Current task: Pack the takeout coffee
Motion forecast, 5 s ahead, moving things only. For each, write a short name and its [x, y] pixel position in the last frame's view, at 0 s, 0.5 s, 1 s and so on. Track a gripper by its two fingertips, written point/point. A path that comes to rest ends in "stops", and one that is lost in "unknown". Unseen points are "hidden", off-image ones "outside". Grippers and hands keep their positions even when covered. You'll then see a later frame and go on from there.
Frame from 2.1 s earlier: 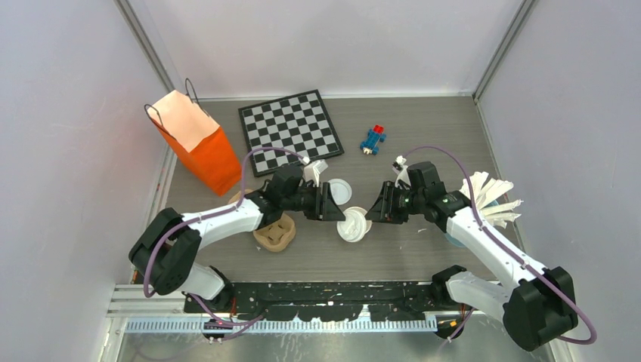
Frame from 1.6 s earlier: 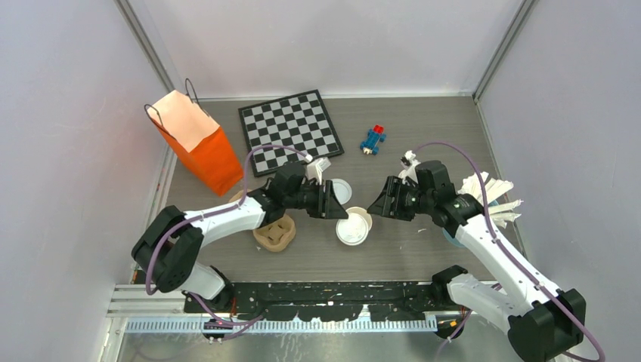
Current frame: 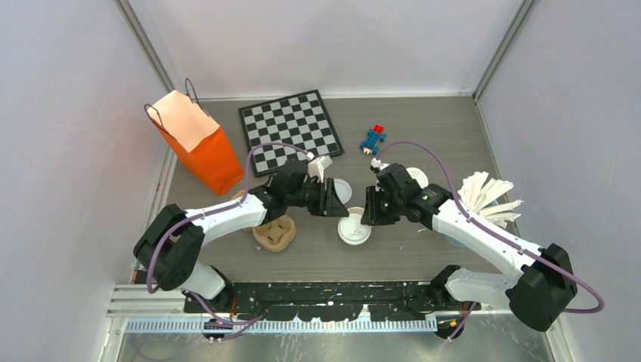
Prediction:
robot's left gripper: [342, 213]/[348, 213] [336, 211]/[343, 212] [334, 211]/[342, 213] [336, 212]/[344, 213] [340, 213]/[348, 214] [344, 212]/[353, 214] [344, 215]/[352, 216] [344, 218]/[350, 219] [344, 221]/[351, 221] [344, 230]/[352, 229] [339, 233]/[351, 234]
robot's right gripper: [363, 222]/[369, 222] [363, 220]/[369, 220] [367, 214]/[372, 213] [368, 209]/[373, 209] [371, 208]/[377, 208] [370, 211]/[377, 211] [368, 211]/[375, 212] [365, 213]/[372, 213] [361, 211]/[368, 212] [354, 208]/[362, 208] [351, 202]/[364, 203]

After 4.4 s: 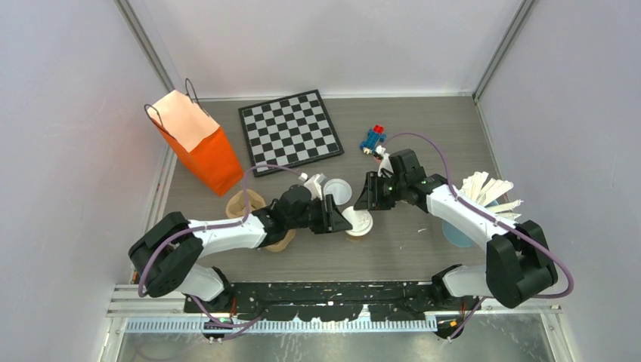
robot's left gripper: [344, 227]/[351, 227] [341, 234]/[352, 236] [327, 208]/[341, 210] [336, 208]/[349, 211] [342, 213]/[352, 214] [342, 214]/[351, 215] [341, 218]/[349, 218] [336, 222]/[346, 222] [334, 222]/[347, 223] [332, 214]/[344, 216] [334, 217]/[344, 218]
robot's right gripper: [355, 208]/[363, 209] [351, 203]/[364, 204] [361, 194]/[380, 197] [368, 208]/[387, 216] [363, 220]/[374, 226] [362, 222]/[368, 226] [362, 220]/[368, 223] [355, 215]/[363, 218] [357, 214]/[372, 216] [366, 219]/[373, 221] [361, 222]/[366, 224]

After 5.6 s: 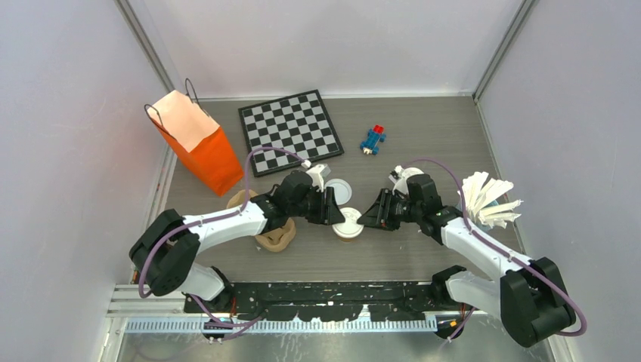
paper coffee cup with white lid: [348, 224] [350, 225] [348, 224] [348, 224] [348, 224] [348, 224] [350, 221] [353, 217] [371, 189] [380, 171] [380, 170]
robot's left gripper: [335, 217]/[344, 219] [334, 216]/[345, 218] [306, 198]/[331, 208] [259, 205]/[288, 215] [248, 202]/[278, 211] [253, 204]/[282, 215] [255, 205]/[284, 216] [255, 205]/[283, 216] [255, 207]/[282, 219] stops
robot's right gripper: [358, 222]/[363, 224] [360, 204]/[368, 206] [357, 203]/[379, 204] [347, 213]/[373, 207] [341, 203]/[369, 195] [333, 219]/[359, 207] [335, 222]/[361, 209] [341, 216]/[364, 205] [369, 173]/[393, 172] [369, 158]/[393, 159] [368, 157]/[395, 157]

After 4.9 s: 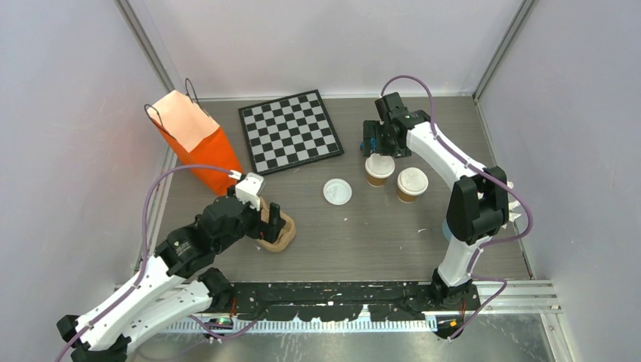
orange paper bag: [197, 143] [197, 143] [197, 143] [197, 143] [198, 141] [222, 110] [295, 128] [340, 188] [353, 217] [354, 221] [351, 222]
robot's left gripper: [258, 208]/[285, 220] [250, 174]/[283, 178] [205, 116]/[238, 106] [199, 119]/[222, 110] [206, 115]/[215, 112] [217, 88]/[218, 88] [293, 111]/[293, 112] [327, 183]/[327, 183] [343, 209]/[343, 210] [339, 196]/[338, 221] [303, 169]/[322, 193]
robot's right gripper: [368, 156]/[395, 156] [354, 147]/[381, 148] [350, 175]/[377, 175] [347, 167]/[376, 167] [349, 163]/[381, 161] [341, 159]/[373, 156] [378, 129]/[411, 138] [405, 125]/[437, 139] [414, 126]/[448, 141] [402, 127]/[436, 139] [390, 140]/[423, 148]

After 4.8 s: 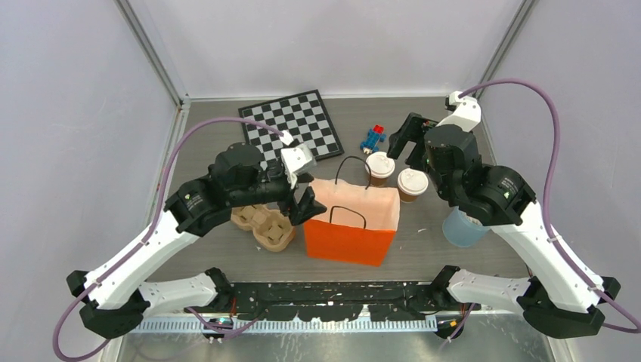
robot's left gripper: [314, 180]/[327, 208] [254, 153]/[286, 157] [245, 197]/[262, 183] [247, 212]/[255, 202] [251, 216]/[260, 205] [251, 222]/[261, 211] stops
robot's right gripper: [393, 137]/[427, 146] [388, 141]/[422, 148] [387, 148]/[421, 153] [385, 151]/[419, 155] [385, 153]/[419, 157] [387, 154]/[420, 158] [389, 154]/[422, 159] [391, 155]/[425, 160] [394, 157]/[427, 161] stops

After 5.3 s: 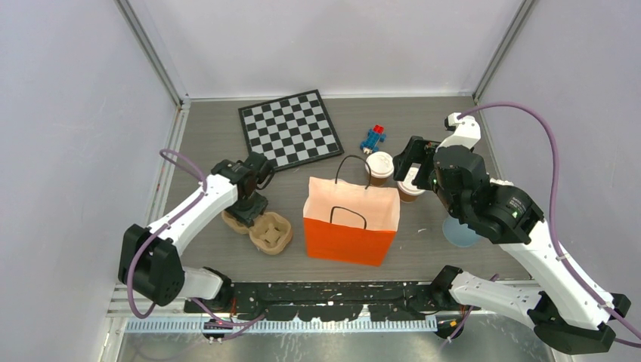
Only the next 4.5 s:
brown pulp cup carrier: [256, 223] [256, 223] [256, 223] [255, 221] [245, 211] [248, 192] [262, 169] [286, 158] [312, 162] [337, 167]
robot's left gripper: [251, 224]/[258, 214] [251, 225]/[258, 216] [250, 224]/[257, 216] [249, 223]/[256, 214] [240, 212]/[248, 205] [237, 188]/[246, 185] [256, 167]/[264, 170] [276, 155]/[283, 163] [300, 150]/[304, 159] [329, 167]/[331, 177]
robot's right gripper: [396, 158]/[429, 163] [396, 159]/[429, 163] [396, 159]/[429, 163] [396, 159]/[429, 164] [394, 162]/[427, 166] [387, 164]/[420, 167] [384, 168]/[417, 172] [386, 179]/[419, 181] [392, 185]/[424, 189] [390, 189]/[421, 194]

